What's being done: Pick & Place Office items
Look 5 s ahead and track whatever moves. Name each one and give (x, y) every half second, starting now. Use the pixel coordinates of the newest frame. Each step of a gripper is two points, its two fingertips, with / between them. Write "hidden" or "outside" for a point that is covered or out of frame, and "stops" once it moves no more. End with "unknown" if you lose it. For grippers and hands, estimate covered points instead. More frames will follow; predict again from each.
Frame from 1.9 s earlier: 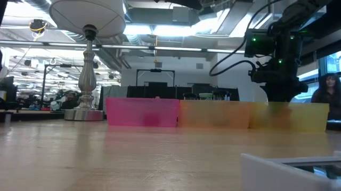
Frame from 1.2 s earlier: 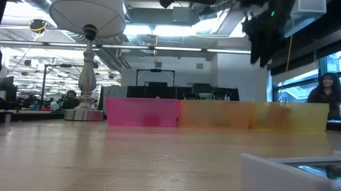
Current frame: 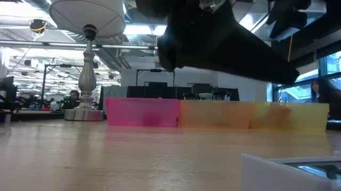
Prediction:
small white box: (298, 176) (298, 176) (298, 176) (299, 176) (250, 136) (200, 95) (159, 71) (149, 102) hidden hidden hidden
robot's left gripper: (291, 72)/outside (302, 102)/outside (259, 174)/outside (262, 178)/outside (282, 76)/(317, 58) (212, 34)/(226, 25) (147, 70)/(159, 69) (145, 104)/(154, 104) (138, 109)/(147, 108) (136, 106)/(145, 105) (134, 112)/(144, 113)
robot's right gripper: (267, 24)/(271, 38) (269, 25)/(272, 39) (268, 26)/(272, 39) (268, 26)/(272, 39) (268, 26)/(272, 39) (267, 25)/(271, 38) (261, 30)/(268, 39) (251, 39)/(263, 44) (242, 53)/(255, 55) (237, 63)/(250, 64) (233, 63)/(247, 66)

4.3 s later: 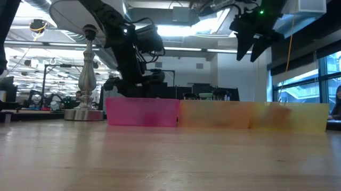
robot's left gripper: (138, 104)/(146, 104) (135, 113)/(144, 113) (134, 113)/(144, 113) (139, 103)/(152, 101) (141, 49)/(148, 46) (110, 41)/(112, 37) (87, 56)/(89, 52) (83, 63)/(85, 59) (82, 65)/(83, 60) (84, 58)/(85, 53) (94, 56)/(94, 54)
robot's right gripper: (238, 60)/(251, 61) (234, 63)/(247, 65) (233, 63)/(247, 66) (234, 63)/(246, 66) (222, 53)/(228, 57) (224, 56)/(228, 63) (240, 53)/(244, 64) (253, 52)/(256, 68) (256, 59)/(259, 76) (254, 65)/(257, 82) (255, 67)/(257, 82)

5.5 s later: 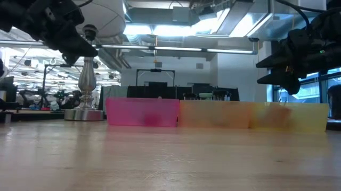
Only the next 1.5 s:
robot's left gripper: (97, 55)/(97, 54) (99, 43)/(98, 41) (100, 55)/(100, 54) (98, 62)/(97, 61)

